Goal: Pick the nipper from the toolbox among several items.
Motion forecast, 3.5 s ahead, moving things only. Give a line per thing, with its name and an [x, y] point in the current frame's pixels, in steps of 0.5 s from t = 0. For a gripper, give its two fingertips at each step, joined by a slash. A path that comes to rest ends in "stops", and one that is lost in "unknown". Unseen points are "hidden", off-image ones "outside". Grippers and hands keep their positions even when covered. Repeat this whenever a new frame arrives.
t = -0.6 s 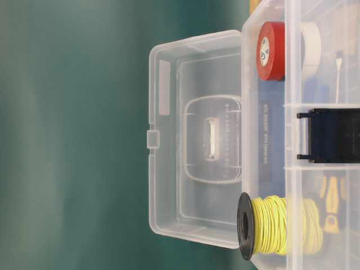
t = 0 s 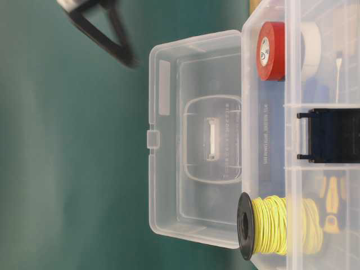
blue-handled nipper pliers: [315, 132] [315, 132] [315, 132] [300, 131] [236, 129] [232, 132] [344, 138] hidden
black robot gripper: [135, 67]/[132, 61] [225, 100]/[220, 96] [299, 126]/[294, 124] [301, 130]/[295, 128] [237, 129]/[232, 127] [232, 127]/[225, 125] [344, 138]/[329, 134] outside

